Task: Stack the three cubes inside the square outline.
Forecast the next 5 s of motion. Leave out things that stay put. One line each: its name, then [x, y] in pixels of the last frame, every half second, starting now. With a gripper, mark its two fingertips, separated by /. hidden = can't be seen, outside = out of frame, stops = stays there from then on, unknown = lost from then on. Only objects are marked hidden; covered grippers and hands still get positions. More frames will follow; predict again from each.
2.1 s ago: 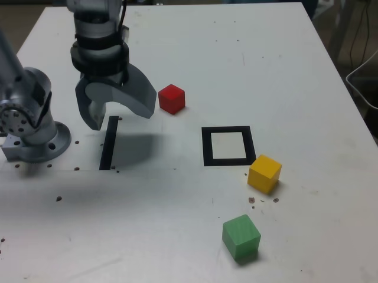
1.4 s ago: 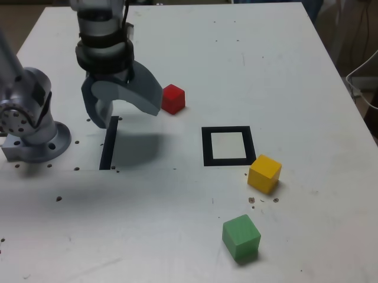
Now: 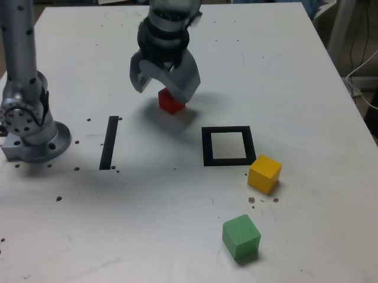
red cube: [172, 99] [170, 99] [168, 99] [166, 100] [185, 93] [196, 96] [217, 123] [224, 129] [231, 135] [232, 137] [233, 138]
gripper: [186, 107]/[148, 86] [174, 101]/[154, 90] [171, 98]/[159, 92] [167, 98]/[163, 96] [183, 91]/[180, 90] [191, 92]/[188, 92] [206, 120]/[203, 120] [216, 131]/[212, 131] [231, 133]/[218, 133] [261, 132]/[214, 129] [255, 121]/[207, 117]

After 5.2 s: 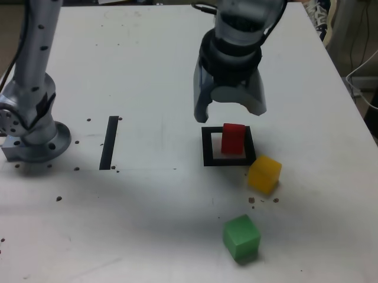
yellow cube: [265, 174] [265, 174] [265, 174] [265, 174] [265, 174] [265, 172] [266, 170] [232, 127] [231, 122] [230, 118] [233, 119]
gripper: [256, 115]/[205, 111] [276, 136]/[218, 126] [285, 174]/[231, 155] [280, 207]/[231, 179] [282, 200]/[244, 179] [264, 190]/[247, 180] [263, 180]/[256, 177] [227, 136]/[220, 134] [225, 130]/[218, 129] [228, 129]/[221, 127] [232, 130]/[225, 128]

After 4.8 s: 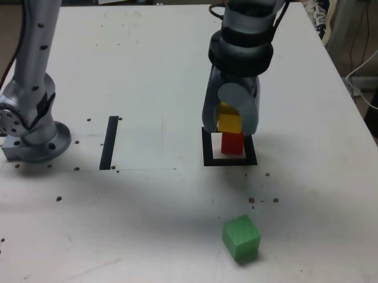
yellow cube: [230, 117] [234, 122] [232, 122] [233, 122] [235, 123] [235, 123] hidden hidden hidden hidden hidden
green cube: [242, 238] [242, 238] [242, 238] [242, 238] [242, 238] [242, 238] [242, 238] [242, 238] [242, 238] [238, 237] [232, 229]
gripper: [228, 127]/[221, 125] [235, 133]/[226, 131] [237, 134]/[222, 131] [266, 139]/[223, 129] [272, 129]/[218, 118] [263, 115]/[204, 111] [252, 159]/[191, 166] [260, 198]/[199, 210] [268, 229]/[215, 241] [237, 243]/[213, 248] [233, 244]/[214, 248]

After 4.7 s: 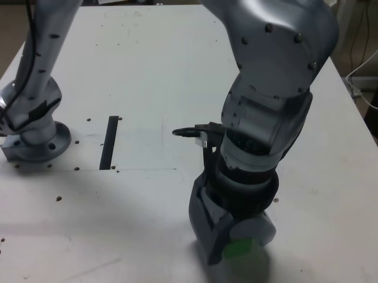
green cube: [236, 237] [230, 223] [222, 184] [222, 123] [235, 100] [238, 101] [237, 104] [239, 105] stops
gripper: [235, 243]/[213, 248] [230, 241]/[217, 244] [220, 190]/[208, 191] [220, 130]/[207, 130] [238, 102]/[227, 102] [238, 109]/[226, 108] [245, 112]/[226, 110] [259, 114]/[223, 109] [278, 113]/[224, 106] [272, 108]/[217, 102] [260, 96]/[201, 90]

